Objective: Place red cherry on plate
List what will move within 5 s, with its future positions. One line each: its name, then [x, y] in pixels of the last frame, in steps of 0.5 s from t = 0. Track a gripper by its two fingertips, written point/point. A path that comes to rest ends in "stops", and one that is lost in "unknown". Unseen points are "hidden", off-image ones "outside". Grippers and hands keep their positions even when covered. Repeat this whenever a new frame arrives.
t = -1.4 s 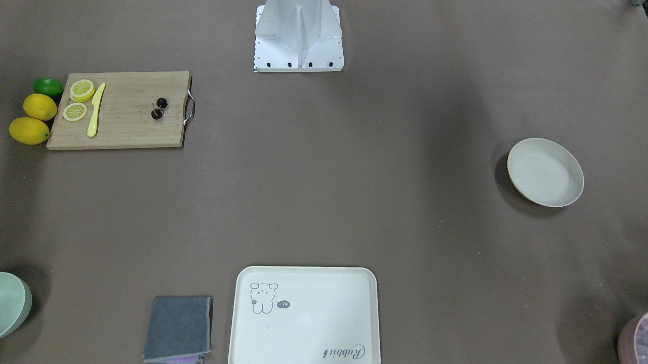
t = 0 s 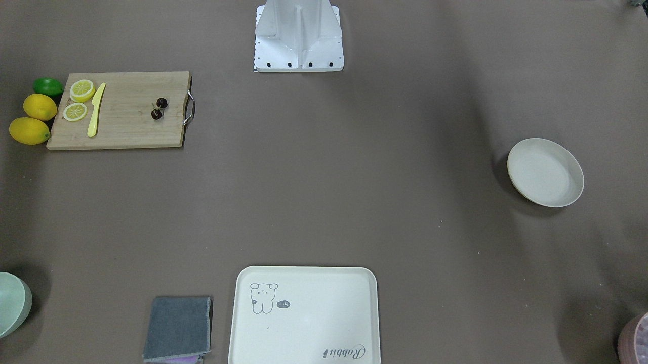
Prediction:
round cream plate: [546, 173] [546, 173] [546, 173] [546, 173] [546, 173] [546, 173] [543, 168] [539, 161] [535, 155] [506, 153] [477, 151]
robot's left gripper: outside outside/[631, 166] [619, 183]/[590, 172] [599, 181]/[571, 170] [596, 175]/[569, 164] [594, 172]/[570, 161] [589, 172]/[568, 163] [575, 171]/[566, 167] [568, 167]/[564, 166] [569, 159]/[568, 158] [570, 150]/[569, 149]

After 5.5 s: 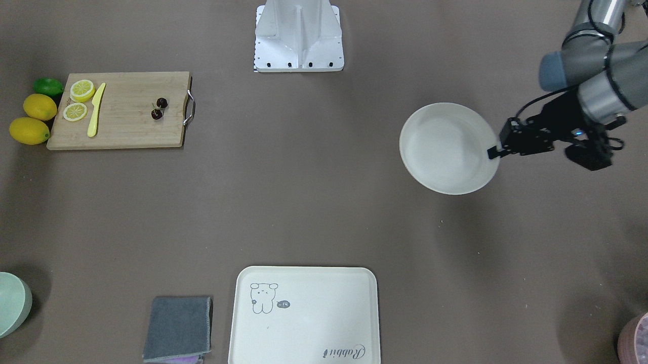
round cream plate: [450, 149] [382, 152] [329, 155] [316, 156] [303, 158] stops
robot's left gripper: [488, 157]/[487, 156] [398, 162]/[397, 161] [362, 156]/[360, 156] [340, 154]/[338, 154] [342, 164]/[338, 163] [361, 170]/[335, 164] [441, 173]/[411, 163] [533, 158]/[503, 146] [628, 153]/[593, 138] outside/[622, 132] outside/[621, 132]
robot's right gripper: outside outside outside outside outside outside outside outside outside outside [70, 74]/[27, 76]

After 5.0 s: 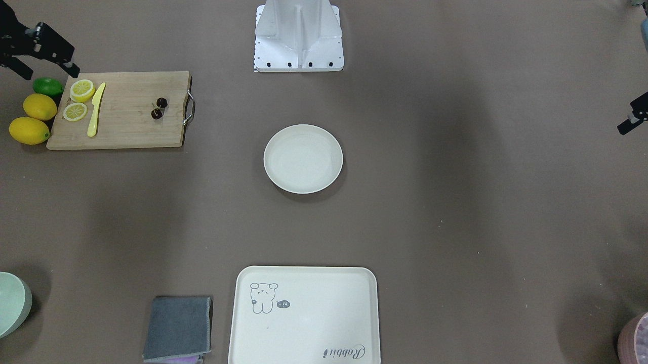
pair of dark red cherries: [159, 108] [159, 108] [159, 108] [159, 108] [159, 108] [158, 107] [157, 105] [152, 99] [124, 79] hidden hidden
robot's left gripper: outside/[621, 132] outside/[621, 133] outside/[621, 134] outside/[622, 133] outside/[622, 133] outside/[622, 135] outside/[622, 136] outside/[622, 138] outside/[621, 138] outside/[618, 138] outside/[626, 151]
robot's right gripper: [75, 74]/[31, 76] [130, 77]/[89, 80] [154, 93]/[116, 92] [162, 112]/[129, 111] [167, 116]/[137, 115] [168, 116]/[142, 115] [159, 117]/[151, 116] [153, 108]/[145, 108] [111, 84]/[102, 84] [111, 104]/[100, 105] [239, 160]/[229, 161]

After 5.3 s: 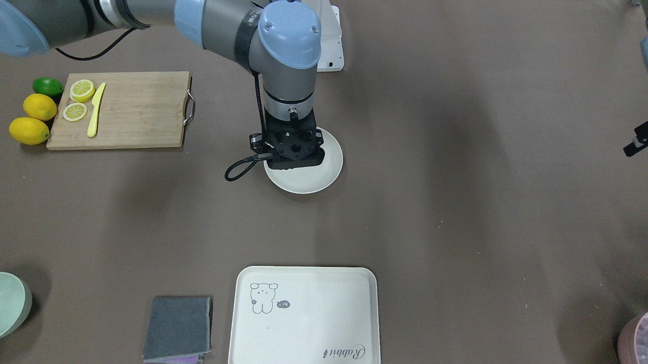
pair of dark red cherries: hidden hidden [302, 143] [300, 153] [299, 158] stops
robot's left gripper: outside/[628, 153] outside/[629, 151] outside/[627, 145] outside/[626, 142] outside/[625, 143] outside/[625, 142] outside/[625, 138] outside/[623, 137] outside/[617, 131] outside/[620, 136] outside
robot's right gripper: [288, 165]/[280, 166] [307, 144]/[300, 144] [305, 144]/[299, 144] [304, 154]/[297, 155] [305, 160]/[289, 161] [315, 146]/[278, 148] [226, 130]/[180, 135] [70, 151]/[15, 157] outside outside outside

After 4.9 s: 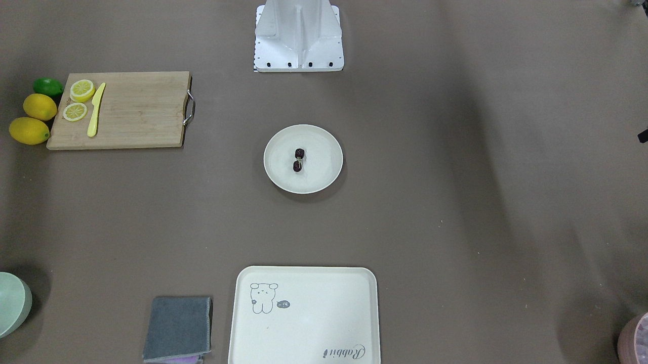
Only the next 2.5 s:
robot's left gripper: outside/[642, 140] outside outside outside outside outside

